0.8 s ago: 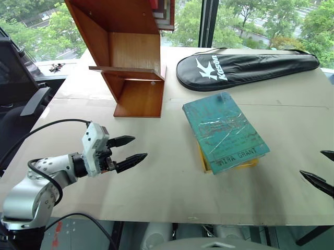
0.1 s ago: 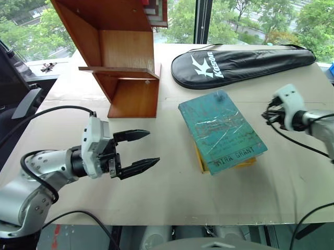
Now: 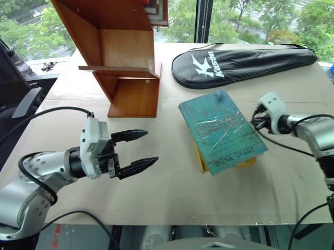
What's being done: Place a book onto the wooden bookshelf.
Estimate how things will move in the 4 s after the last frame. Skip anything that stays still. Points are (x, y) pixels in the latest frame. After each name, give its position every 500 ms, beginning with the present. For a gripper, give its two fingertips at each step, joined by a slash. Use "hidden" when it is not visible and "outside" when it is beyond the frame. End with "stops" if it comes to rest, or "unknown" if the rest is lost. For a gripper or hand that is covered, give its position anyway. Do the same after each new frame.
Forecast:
teal book: (221, 131) (211, 133) (201, 134) (197, 135) (201, 135) (186, 128) (166, 119) (147, 27) (138, 45)
left gripper: (148, 132)/(159, 158) (144, 135)/(154, 160) (139, 139)/(150, 162) (139, 147)/(149, 160) (169, 145)/(173, 141) (168, 143)/(171, 136) (158, 142)/(161, 136) (126, 50)/(123, 39) (132, 54)/(128, 42)
right gripper: (253, 121)/(251, 123) (240, 124)/(239, 126) (228, 126)/(226, 129) (258, 132)/(252, 148) (261, 133)/(254, 162) (256, 126)/(248, 155) (252, 118)/(242, 145) (254, 99)/(242, 122) (253, 93)/(240, 118)

